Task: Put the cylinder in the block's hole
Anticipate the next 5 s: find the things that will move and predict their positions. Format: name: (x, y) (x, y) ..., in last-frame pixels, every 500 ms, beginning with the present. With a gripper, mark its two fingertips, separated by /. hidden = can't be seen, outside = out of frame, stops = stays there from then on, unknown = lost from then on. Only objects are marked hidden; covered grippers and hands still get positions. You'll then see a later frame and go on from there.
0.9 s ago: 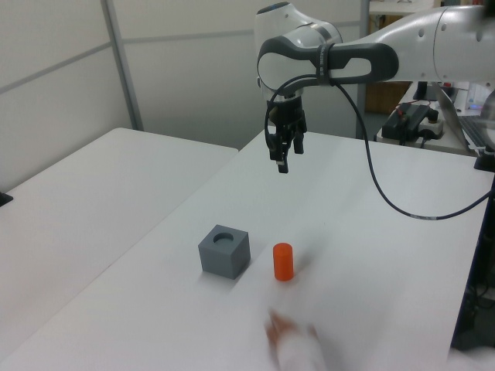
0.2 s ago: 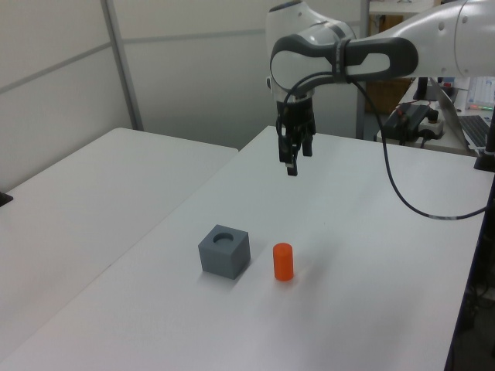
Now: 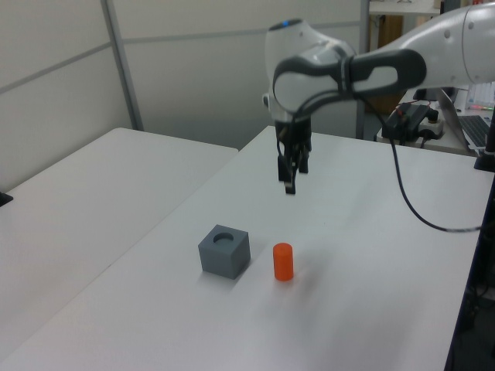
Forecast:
orange cylinder: (283, 262) (283, 262) (283, 262) (278, 258) (247, 214) (225, 204) (223, 215) (226, 223) (226, 226) (222, 229) (222, 229)
gripper: (304, 173)/(292, 193) (295, 217)/(286, 240) (288, 241)/(281, 264) (285, 246)/(282, 259) (252, 200)/(246, 210) (233, 186)/(226, 196) (229, 202)/(222, 212) (234, 210)/(226, 220) (236, 209)/(227, 221) (238, 198)/(224, 217) (277, 179)/(265, 199)

